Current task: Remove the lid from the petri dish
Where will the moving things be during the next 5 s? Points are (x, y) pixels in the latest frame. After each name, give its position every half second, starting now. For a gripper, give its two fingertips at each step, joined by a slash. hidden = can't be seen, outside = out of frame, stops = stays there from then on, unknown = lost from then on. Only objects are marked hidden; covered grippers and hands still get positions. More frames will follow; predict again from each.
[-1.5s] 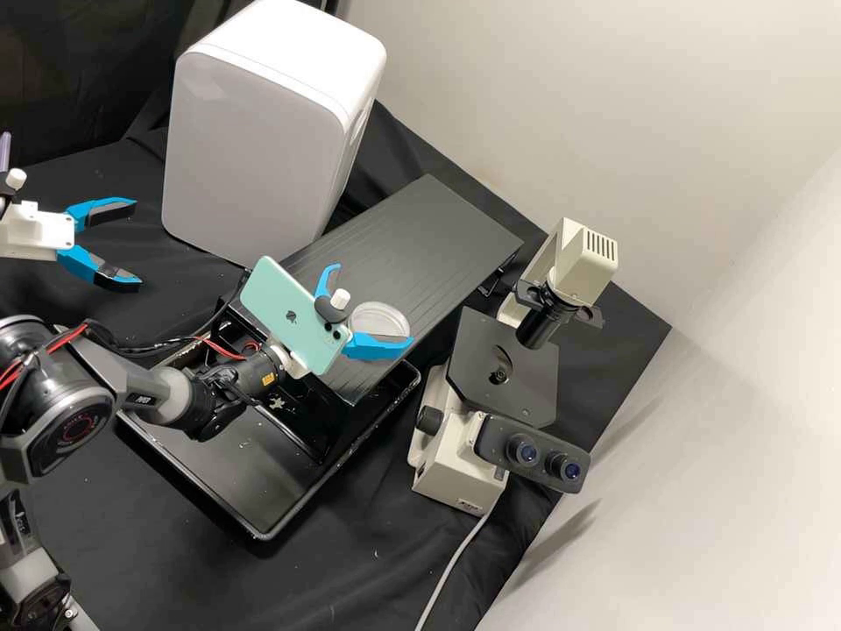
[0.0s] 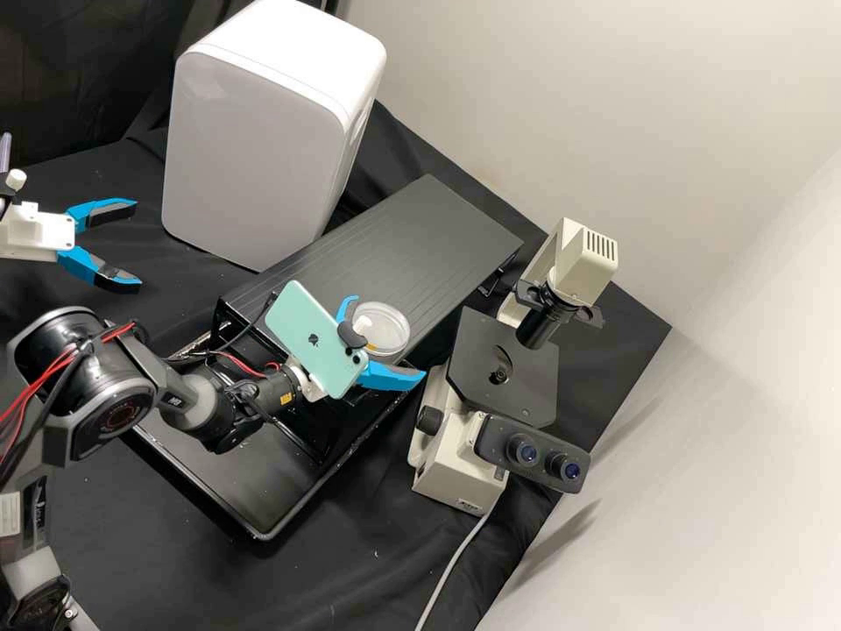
robot's right gripper: (420, 375)/(357, 302) (424, 356)/(359, 287) (418, 346)/(363, 290) (417, 345)/(362, 289) (420, 352)/(354, 284) (421, 353)/(355, 285) (418, 349)/(352, 283) (415, 344)/(346, 280) (413, 348)/(345, 284) (410, 343)/(354, 288) (411, 344)/(356, 289)

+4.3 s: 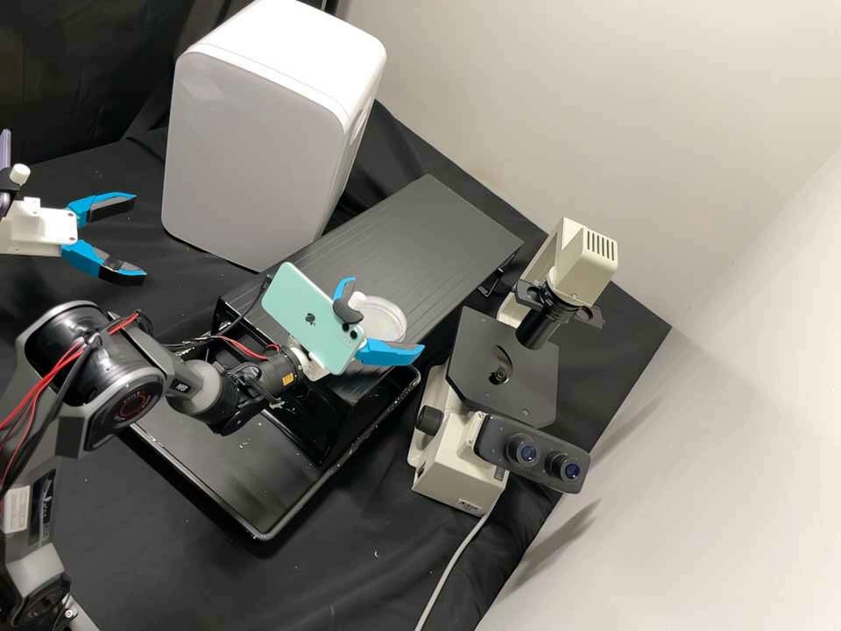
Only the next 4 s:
robot's right gripper: (418, 349)/(351, 282) (415, 344)/(346, 280) (413, 348)/(345, 284) (411, 343)/(355, 288) (411, 344)/(355, 289) (411, 343)/(355, 289) (409, 345)/(353, 290) (407, 337)/(349, 279) (372, 301)/(307, 253)

